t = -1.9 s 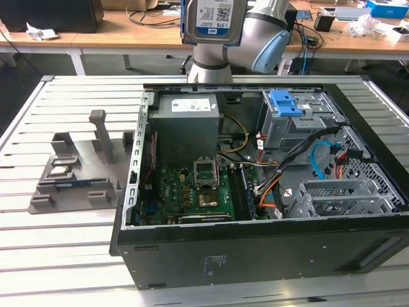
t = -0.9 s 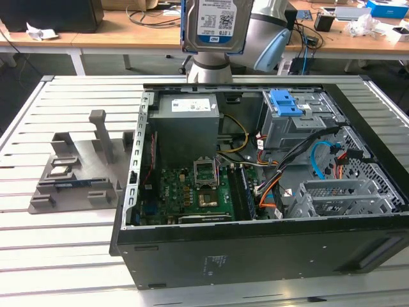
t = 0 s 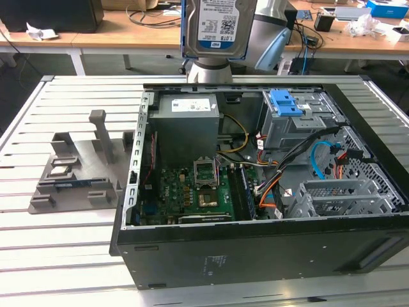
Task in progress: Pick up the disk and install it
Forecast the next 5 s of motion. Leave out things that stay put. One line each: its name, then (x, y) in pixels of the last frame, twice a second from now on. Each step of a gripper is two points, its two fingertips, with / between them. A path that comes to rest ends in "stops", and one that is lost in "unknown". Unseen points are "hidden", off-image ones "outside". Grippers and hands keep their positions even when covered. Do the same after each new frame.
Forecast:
hard disk in blue caddy: (219, 13) (220, 15) (222, 18) (223, 20) (224, 22) (226, 24) (227, 27) (229, 30) (230, 32) (232, 35) (233, 38)
gripper: outside outside outside outside outside outside outside/(225, 3) outside/(226, 6) (224, 1)/(228, 9) (225, 4)/(229, 13) (227, 7)/(231, 16)

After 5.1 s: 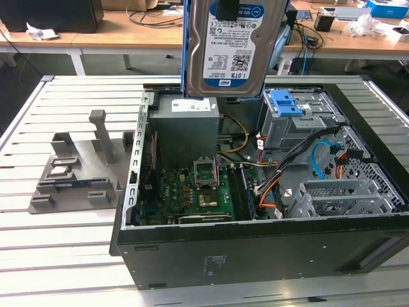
hard disk in blue caddy: (233, 38) (235, 42) (237, 45) (239, 49) (241, 52) (242, 56) (244, 59) (247, 65) (253, 75) (255, 81) (257, 85)
gripper: (227, 8)/(231, 17) (229, 12)/(233, 22) (230, 16)/(235, 26) (231, 19)/(236, 29) (233, 24)/(239, 35) (235, 28)/(241, 40) (237, 32)/(243, 45) (239, 36)/(245, 50) (241, 42)/(248, 56) (247, 57)/(255, 74) (249, 61)/(257, 79)

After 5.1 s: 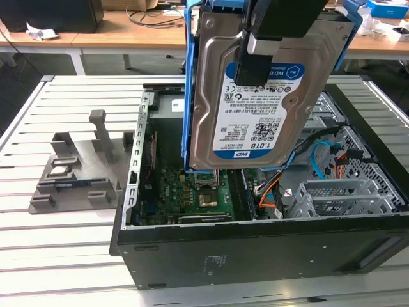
hard disk in blue caddy: (258, 86) (261, 93) (263, 96) (262, 93) (261, 90) (260, 87) (273, 86) (291, 86) (308, 86) (326, 86) (335, 85)
gripper: (250, 62)/(258, 81) (253, 69)/(262, 89) (256, 76)/(265, 97) (256, 77)/(266, 98) (253, 67)/(261, 88) (252, 64)/(259, 86) (252, 63)/(259, 85) (265, 62)/(274, 83) (284, 62)/(295, 82) (325, 62)/(339, 82) (345, 63)/(360, 83)

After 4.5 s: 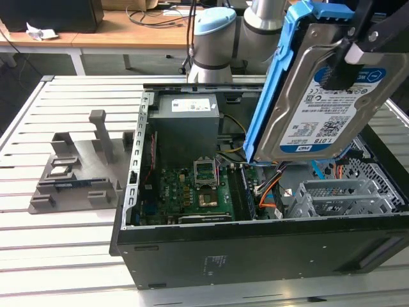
hard disk in blue caddy: (326, 86) (335, 85) (344, 85) (353, 85) (362, 84) (366, 87) (370, 89) (375, 91) (378, 95) (381, 103) (384, 110)
gripper: (325, 62)/(339, 82) (345, 63)/(360, 83) (359, 64)/(375, 84) (366, 63)/(382, 82) (367, 61)/(382, 79) (369, 62)/(385, 79) (372, 64)/(388, 81) (377, 68)/(393, 84) (380, 74)/(396, 91) (385, 83)/(400, 99) (387, 91)/(402, 108)

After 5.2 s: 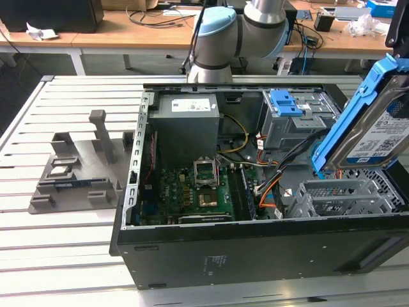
hard disk in blue caddy: (385, 113) (387, 118) (388, 124) (389, 128) (389, 130) (388, 132) (387, 133) (385, 135) (385, 135) (385, 135) (383, 138)
gripper: (389, 95)/(403, 111) (390, 101)/(404, 117) (390, 106)/(404, 122) (392, 110)/(406, 127) (392, 113)/(406, 129) (391, 116)/(404, 131) (389, 118)/(401, 133) (387, 118)/(400, 134) (387, 118)/(400, 134) (387, 118)/(400, 134) (385, 121)/(397, 136)

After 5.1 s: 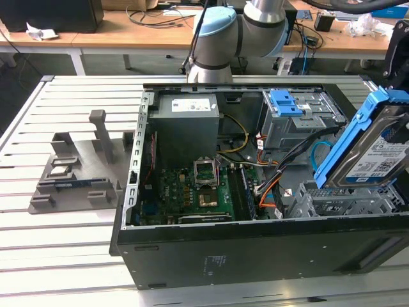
hard disk in blue caddy: (382, 139) (377, 141) (372, 143) (370, 147) (368, 150) (365, 155) (363, 159) (360, 163) (358, 166) (356, 169) (354, 173)
gripper: (384, 122)/(397, 137) (378, 125)/(389, 141) (373, 126)/(384, 141) (371, 129)/(382, 144) (369, 132)/(380, 147) (367, 135)/(377, 150) (364, 139)/(374, 154) (361, 144)/(371, 159) (358, 148)/(368, 162) (356, 151)/(366, 166) (354, 153)/(363, 168)

